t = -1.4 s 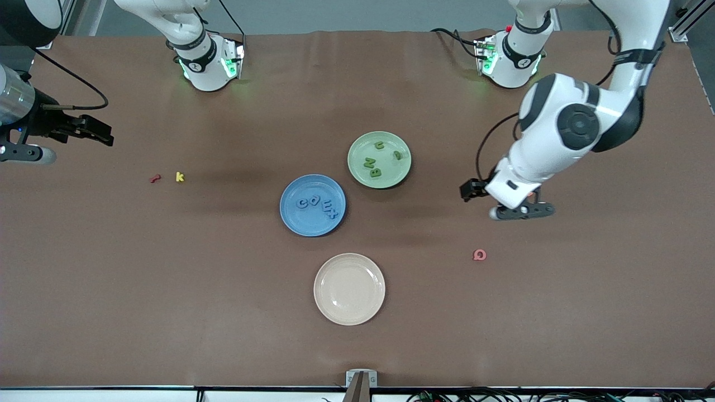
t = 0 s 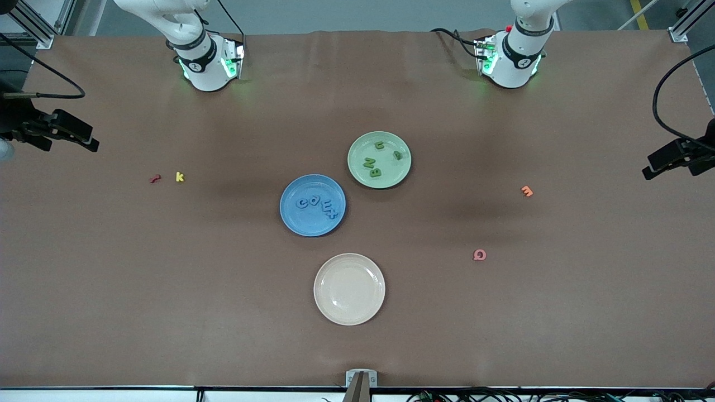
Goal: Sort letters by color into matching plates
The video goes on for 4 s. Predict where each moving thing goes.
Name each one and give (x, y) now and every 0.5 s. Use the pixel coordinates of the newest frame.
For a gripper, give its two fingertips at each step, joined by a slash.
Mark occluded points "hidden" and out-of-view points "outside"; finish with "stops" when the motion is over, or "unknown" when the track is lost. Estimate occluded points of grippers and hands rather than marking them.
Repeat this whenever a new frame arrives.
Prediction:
robot's left gripper: (646, 177)/(689, 173) (652, 173)/(697, 169) (651, 174)/(697, 169) (649, 174)/(695, 169) (650, 174)/(696, 169) (646, 171)/(691, 166) (645, 155)/(691, 153) (641, 151)/(690, 150) (637, 151)/(685, 149)
robot's right gripper: (53, 147)/(96, 147) (55, 133)/(97, 132) (56, 134)/(98, 133) (52, 134)/(95, 135) (49, 135)/(93, 136) (53, 138)/(97, 138) stops

